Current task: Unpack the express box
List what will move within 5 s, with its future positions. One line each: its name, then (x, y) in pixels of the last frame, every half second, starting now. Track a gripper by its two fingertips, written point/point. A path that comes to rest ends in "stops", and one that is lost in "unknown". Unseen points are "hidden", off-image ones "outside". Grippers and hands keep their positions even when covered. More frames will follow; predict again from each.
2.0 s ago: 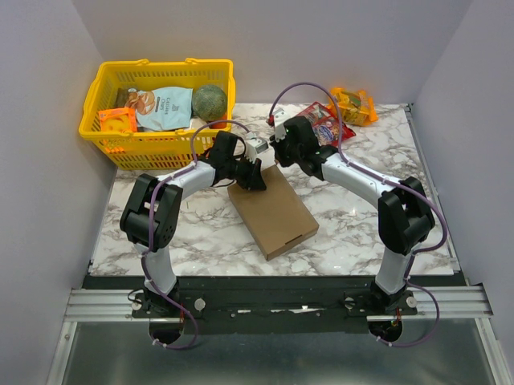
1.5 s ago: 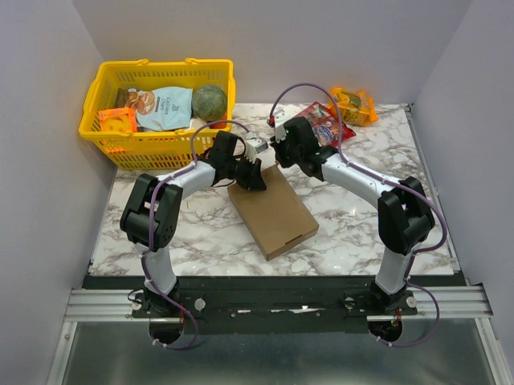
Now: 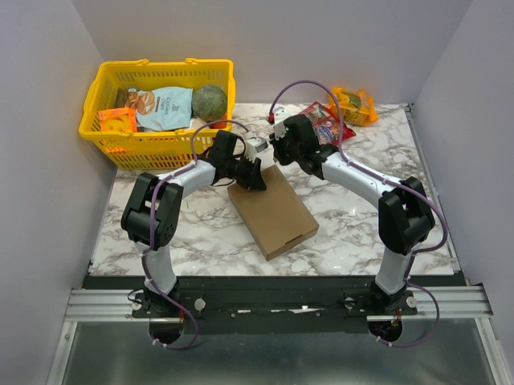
yellow utility knife: (278, 156) (278, 157) (279, 158) (281, 162) (285, 167) (292, 176) (296, 181) (293, 178) (289, 173) (290, 180) (281, 177)
robot's left gripper: (265, 187)/(266, 187) (265, 187)/(266, 187) (265, 187)/(266, 187) (265, 187)/(266, 187) (265, 186)/(265, 186) (265, 186)/(265, 186) (265, 185)/(265, 185) (266, 190)/(267, 191) (271, 198)/(271, 198) (273, 193)/(273, 193) (266, 187)/(266, 187)
robot's right gripper: (275, 154)/(278, 152) (275, 154)/(278, 152) (276, 156)/(278, 154) (276, 158)/(279, 157) (282, 167)/(285, 166) (290, 178)/(293, 176) (295, 186)/(298, 183) (282, 171)/(285, 169) (285, 174)/(288, 172) (286, 181)/(289, 179) (277, 173)/(280, 171)

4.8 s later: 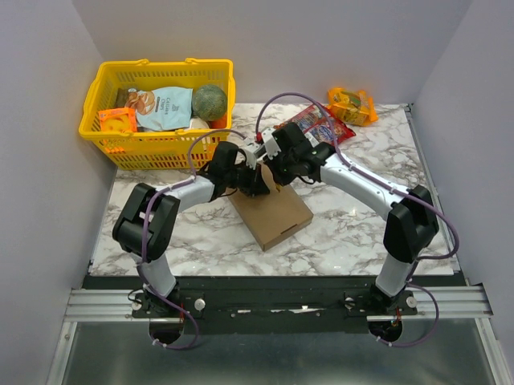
yellow utility knife: (279, 183) (285, 164) (287, 164) (286, 166) (287, 168) (289, 173) (295, 180) (303, 189) (310, 198) (313, 204) (321, 193)
robot's right gripper: (276, 179)/(279, 177) (284, 161)/(287, 159) (286, 160)/(289, 158) (284, 163)/(287, 161) (284, 164)/(287, 162) (286, 170)/(289, 168) (292, 178)/(295, 176) (299, 187)/(302, 185) (307, 197)/(310, 195) (311, 205)/(314, 203) (310, 201)/(313, 199)

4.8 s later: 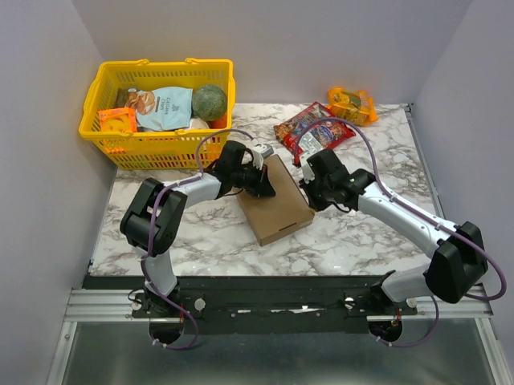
brown cardboard box: (273, 200) (272, 198) (271, 197) (271, 197) (271, 197) (269, 200) (255, 201) (249, 198) (257, 198) (260, 200) (257, 202)
yellow utility knife: (313, 206) (331, 178) (344, 155) (337, 156) (331, 157) (312, 164) (288, 172) (273, 166) (266, 160) (263, 161) hidden
robot's left gripper: (274, 192)/(274, 192) (275, 189)/(275, 189) (269, 171)/(270, 173) (252, 200)/(252, 200) (251, 205)/(251, 205) (246, 207)/(246, 207) (233, 209)/(233, 209) (219, 226)/(219, 226) (235, 228)/(235, 228) (247, 231)/(247, 233) (222, 225)/(222, 233)
robot's right gripper: (311, 205)/(314, 202) (316, 202)/(319, 200) (344, 145)/(347, 145) (335, 142)/(338, 142) (333, 153)/(337, 152) (302, 164)/(305, 163) (295, 166)/(298, 165) (270, 164)/(273, 162) (258, 164)/(260, 162) (257, 166)/(259, 164) (254, 170)/(256, 168)

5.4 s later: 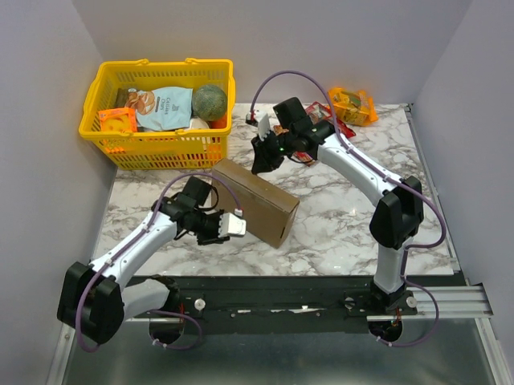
brown cardboard box: (255, 204) (250, 204) (255, 192) (255, 192) (255, 192) (259, 193) (265, 194) (269, 198) stops
yellow utility knife: hidden (253, 174) hidden (243, 157) hidden (329, 169) (311, 167) (310, 154) (334, 134) hidden hidden
robot's left gripper: (224, 235)/(223, 242) (260, 234)/(257, 241) (294, 217)/(293, 224) (307, 216)/(307, 224) (273, 110)/(273, 110) (181, 169)/(181, 169) (217, 198)/(217, 198) (223, 213)/(223, 213) (248, 176)/(248, 176) (285, 168)/(285, 168) (285, 184)/(285, 184)
robot's right gripper: (252, 171)/(254, 169) (250, 175)/(251, 172) (244, 167)/(245, 165) (251, 122)/(254, 119) (341, 139)/(345, 137) (333, 171)/(336, 169) (308, 166)/(311, 164) (299, 155)/(302, 153) (336, 127)/(340, 126) (334, 139)/(338, 138) (320, 153)/(324, 151)

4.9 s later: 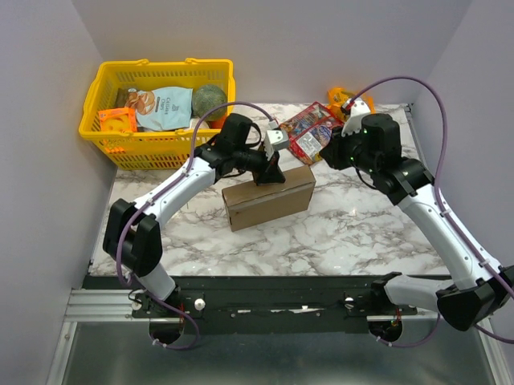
robot's right gripper: (322, 151)/(326, 150) (319, 155)/(323, 154) (317, 156)/(321, 155) (314, 152)/(318, 150) (313, 154)/(316, 152) (313, 154)/(317, 152) (313, 153)/(317, 152) (314, 154)/(317, 153) (315, 166)/(318, 165) (320, 173)/(324, 172) (317, 167)/(321, 165)

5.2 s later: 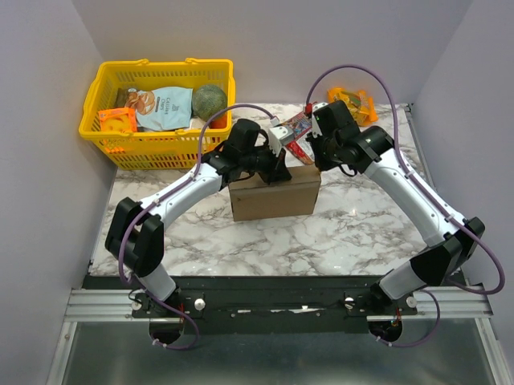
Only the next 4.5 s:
brown cardboard box: (274, 193) (276, 181) (278, 171) (277, 170) (286, 183) (294, 196) (297, 201) stops
yellow utility knife: (318, 166) (313, 170) (306, 175) (304, 175) hidden hidden hidden (343, 149) (321, 178) (298, 198)
robot's left gripper: (291, 177)/(291, 177) (291, 166)/(291, 166) (276, 159)/(276, 159) (260, 120)/(266, 124) (265, 128)/(273, 132) (263, 156)/(269, 159) (267, 162)/(272, 167) (288, 169)/(288, 169) (300, 189)/(300, 189) (299, 197)/(299, 197)
robot's right gripper: (316, 164)/(320, 162) (313, 167)/(316, 165) (301, 168)/(305, 166) (303, 168)/(306, 167) (312, 168)/(315, 166) (329, 147)/(332, 145) (330, 140)/(334, 138) (345, 142)/(349, 140) (324, 181)/(325, 178) (293, 195)/(295, 192)

